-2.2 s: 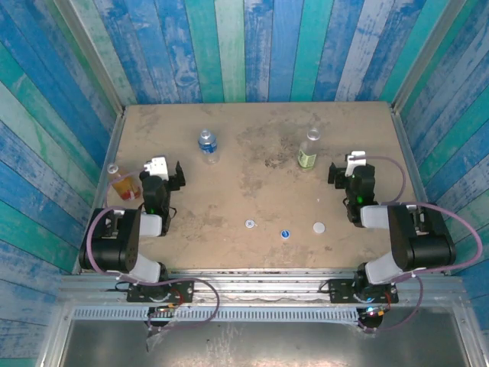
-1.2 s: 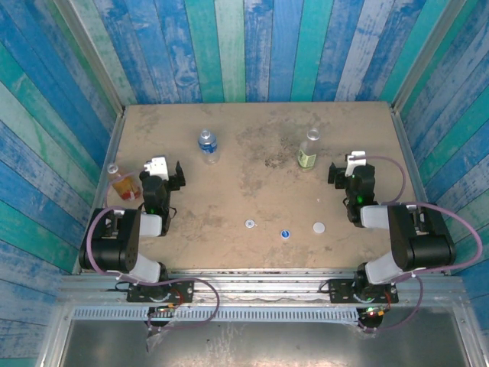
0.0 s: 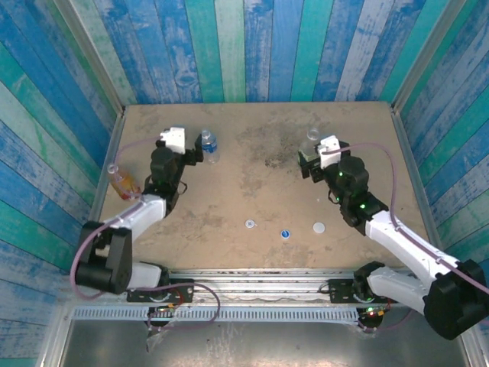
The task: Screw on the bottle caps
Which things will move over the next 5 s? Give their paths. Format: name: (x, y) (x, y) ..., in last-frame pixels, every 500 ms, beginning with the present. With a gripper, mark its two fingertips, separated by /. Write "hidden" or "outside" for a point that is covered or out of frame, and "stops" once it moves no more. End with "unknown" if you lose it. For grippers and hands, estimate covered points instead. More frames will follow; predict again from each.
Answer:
clear bottle with blue label: (209, 147) (209, 147) (209, 147) (211, 149) (222, 161) (247, 185) stops
robot's left gripper: (174, 133)/(200, 136) (193, 126)/(216, 131) (197, 137)/(220, 142) (199, 140)/(215, 143) (213, 151)/(228, 158) (244, 178)/(257, 190) (236, 180)/(255, 195) (235, 176)/(255, 192) (240, 177)/(258, 192) (241, 175)/(258, 188) (243, 178)/(255, 186)
robot's right gripper: (300, 153)/(329, 140) (279, 165)/(304, 148) (277, 166)/(302, 149) (277, 166)/(301, 149) (276, 166)/(301, 149) (279, 168)/(304, 152) (277, 170)/(302, 154) (275, 171)/(300, 156) (274, 173)/(298, 157) stops

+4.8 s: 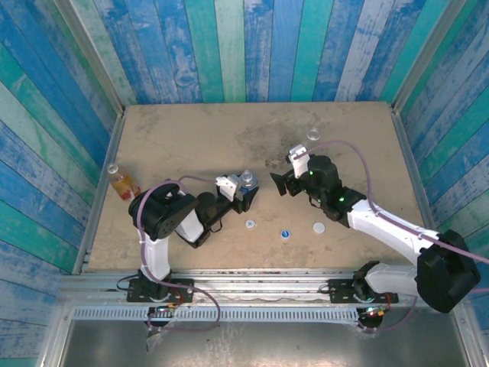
clear bottle with blue label: (248, 185) (247, 184) (246, 186) (249, 186) (251, 188) (251, 188) (251, 188) (253, 188) (257, 190) stops
robot's left gripper: (242, 177)/(257, 188) (243, 178)/(256, 187) (243, 180)/(255, 189) (247, 181)/(259, 192) (247, 183)/(259, 194) (247, 183)/(259, 194) (248, 183)/(259, 194) (250, 182)/(261, 194) (255, 184)/(266, 196) (257, 187)/(267, 199) (257, 187)/(268, 199)
robot's right gripper: (272, 174)/(296, 159) (272, 175)/(295, 160) (274, 178)/(298, 164) (276, 210)/(297, 198) (281, 236)/(293, 230) (282, 235)/(291, 231) (282, 234)/(289, 230) (280, 226)/(286, 223) (267, 192)/(274, 188) (259, 182)/(266, 178) (257, 181)/(264, 177)

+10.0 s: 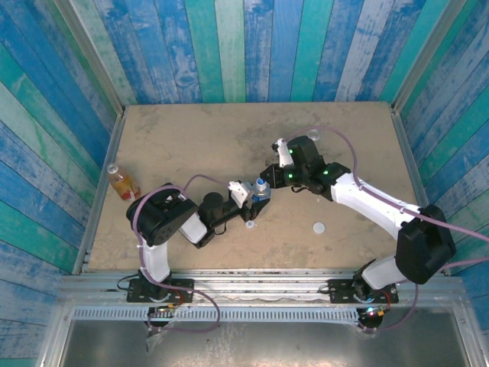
robot's left gripper: (258, 186)/(268, 199) (258, 186)/(269, 199) (258, 186)/(269, 200) (258, 186)/(269, 199) (258, 187)/(269, 200) (259, 190)/(269, 203) (261, 186)/(271, 199) (260, 184)/(271, 196) (261, 181)/(272, 194) (265, 185)/(274, 200) (267, 192)/(274, 208)
robot's right gripper: (262, 176)/(264, 176) (259, 180)/(269, 177) (255, 184)/(266, 177) (258, 182)/(264, 178) (257, 184)/(262, 179) (258, 187)/(262, 181) (260, 183)/(266, 179) (260, 178)/(267, 176) (259, 178)/(274, 170) (267, 189)/(276, 174) (266, 191)/(270, 177)

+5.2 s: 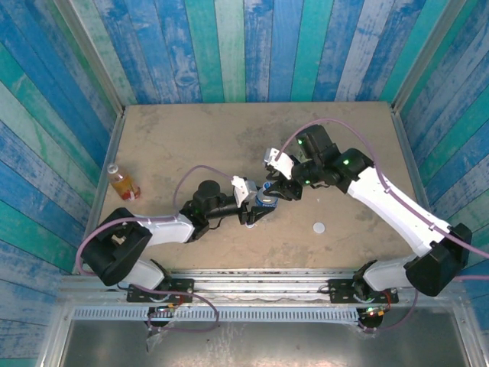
clear bottle with blue label: (266, 198) (266, 199) (264, 198) (262, 196) (262, 187) (261, 178) (261, 170) (267, 183) (272, 194) stops
blue and white bottle cap: (267, 186) (267, 187) (267, 185) (265, 183) (266, 174) (267, 164) (267, 154) (272, 168) (275, 180) stops
robot's left gripper: (267, 192)/(274, 209) (267, 193)/(273, 210) (267, 193)/(273, 210) (262, 189)/(270, 205) (262, 174)/(273, 188) (261, 167)/(274, 180) (262, 159)/(276, 173) (268, 173)/(278, 190) (274, 185)/(280, 204) stops
robot's right gripper: (265, 193)/(268, 179) (265, 191)/(267, 183) (265, 191)/(267, 183) (262, 186)/(265, 180) (263, 170)/(268, 165) (262, 162)/(270, 160) (263, 169)/(278, 161) (274, 175)/(286, 160) (272, 184)/(277, 170) (271, 186)/(275, 175) (270, 186)/(273, 178)

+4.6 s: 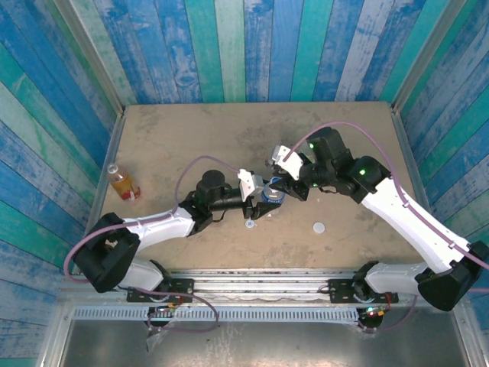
clear bottle with blue label: (272, 195) (271, 195) (270, 194) (271, 196) (271, 203) (269, 206) stops
blue and white bottle cap: (275, 181) (274, 181) (273, 181) (274, 183) (273, 189) (271, 193) stops
robot's left gripper: (275, 186)/(280, 205) (273, 182)/(279, 202) (273, 168)/(282, 186) (271, 169)/(281, 186) (269, 177)/(279, 193) (266, 182)/(276, 198) (263, 188)/(275, 207) (264, 190)/(275, 208) (265, 194)/(276, 212) (267, 197)/(275, 211) (268, 197)/(276, 211)
robot's right gripper: (271, 186)/(274, 176) (270, 185)/(273, 178) (268, 180)/(273, 174) (268, 181)/(273, 175) (268, 189)/(273, 183) (267, 194)/(271, 188) stops

